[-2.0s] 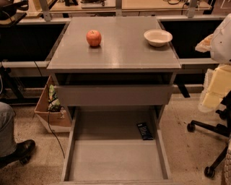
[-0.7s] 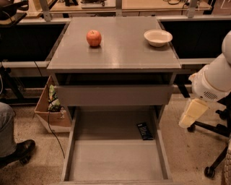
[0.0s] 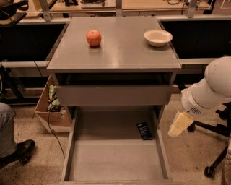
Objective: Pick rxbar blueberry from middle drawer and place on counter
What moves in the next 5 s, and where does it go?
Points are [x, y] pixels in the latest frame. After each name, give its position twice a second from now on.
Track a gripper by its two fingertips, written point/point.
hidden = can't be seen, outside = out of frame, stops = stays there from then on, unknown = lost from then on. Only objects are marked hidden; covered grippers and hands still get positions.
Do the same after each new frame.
robot gripper with yellow fingers: [171, 134]/[182, 92] [159, 136]/[173, 102] [145, 138]/[161, 110] [133, 139]/[150, 116] [128, 140]/[145, 118] [124, 139]/[141, 119] [120, 137]/[137, 118] [122, 138]/[138, 120] [124, 139]/[139, 121] [126, 139]/[141, 122] [127, 139]/[143, 123]

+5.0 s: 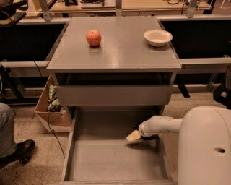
dark blue rxbar snack bar: [145, 131] [145, 131] [145, 131] [141, 136] [140, 135] [141, 132] [145, 129] [155, 124] [153, 123] [148, 110] [147, 89]
robot gripper with yellow fingers: [127, 139]/[143, 123] [129, 140]/[143, 124] [131, 139]/[144, 125] [134, 135]/[139, 130] [132, 134]/[137, 129] [133, 131]/[137, 126] [137, 127]/[142, 121] [148, 122]/[152, 116] [145, 121]/[151, 114] [140, 108]/[146, 100] [138, 88]/[144, 78]

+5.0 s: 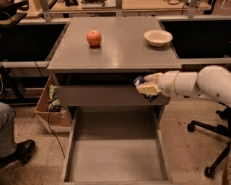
dark blue rxbar snack bar: [147, 89] [145, 81] [144, 73] [141, 66] [137, 59] [132, 54] [127, 53] [126, 54] [126, 55] stops
robot gripper with yellow fingers: [138, 88]/[144, 78] [137, 81]/[143, 71] [136, 73]/[142, 63] [133, 66]/[140, 56] [128, 58]/[135, 49] [124, 53]/[130, 44] [118, 53]/[125, 44] [118, 54]/[126, 44] [120, 55]/[134, 38] [121, 55]/[142, 33] [137, 53]/[161, 27]

